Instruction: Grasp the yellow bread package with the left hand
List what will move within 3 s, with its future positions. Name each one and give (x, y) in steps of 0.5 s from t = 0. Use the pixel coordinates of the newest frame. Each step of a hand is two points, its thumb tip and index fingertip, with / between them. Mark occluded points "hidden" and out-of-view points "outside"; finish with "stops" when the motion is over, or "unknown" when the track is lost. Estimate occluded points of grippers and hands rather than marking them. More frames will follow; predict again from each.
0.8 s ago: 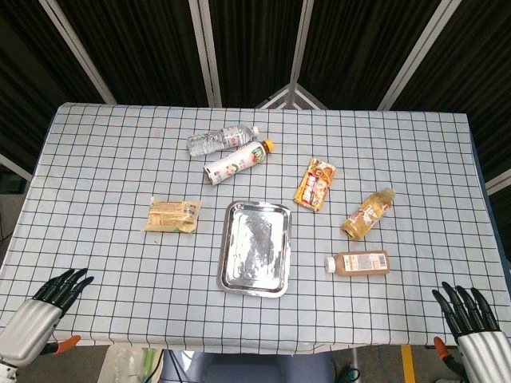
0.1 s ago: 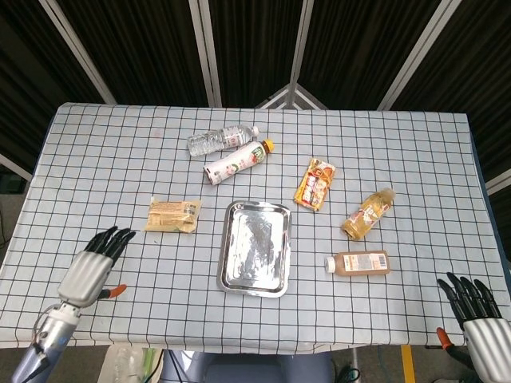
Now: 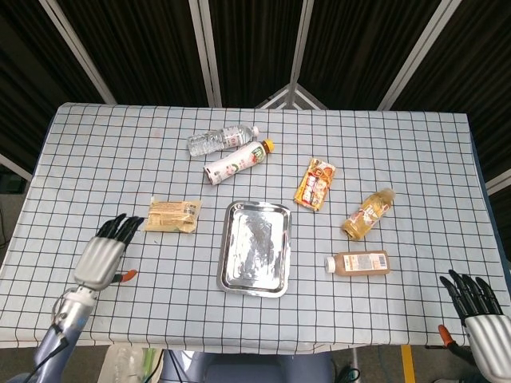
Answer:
yellow bread package: (172, 215) (172, 215) (174, 215) (189, 212) (248, 219) (275, 247) (274, 247)
left robot hand: (137, 271)/(145, 218) (152, 252)/(162, 202) (167, 235)/(178, 191) (187, 227)/(194, 194) (243, 234)/(253, 201) (267, 255)/(286, 219) (252, 262)/(278, 211)
right robot hand: (440, 325)/(440, 277) (447, 318)/(449, 269) (452, 312)/(456, 263) (451, 311)/(455, 262) (454, 310)/(458, 260) (467, 310)/(475, 260) (459, 313)/(465, 263)

